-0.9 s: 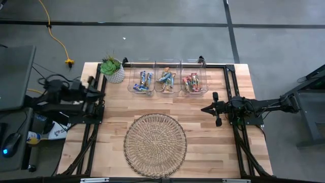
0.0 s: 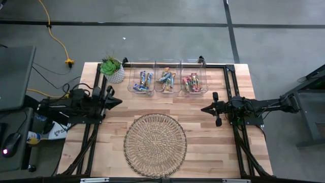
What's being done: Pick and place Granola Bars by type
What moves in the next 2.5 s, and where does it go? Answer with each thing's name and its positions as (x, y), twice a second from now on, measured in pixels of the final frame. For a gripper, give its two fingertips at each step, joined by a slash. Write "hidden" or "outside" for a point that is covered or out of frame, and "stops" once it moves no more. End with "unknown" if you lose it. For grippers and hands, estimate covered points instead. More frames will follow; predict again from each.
robot's left gripper: (123, 102)/(123, 102) (127, 102)/(127, 102) (129, 104)/(129, 104) stops

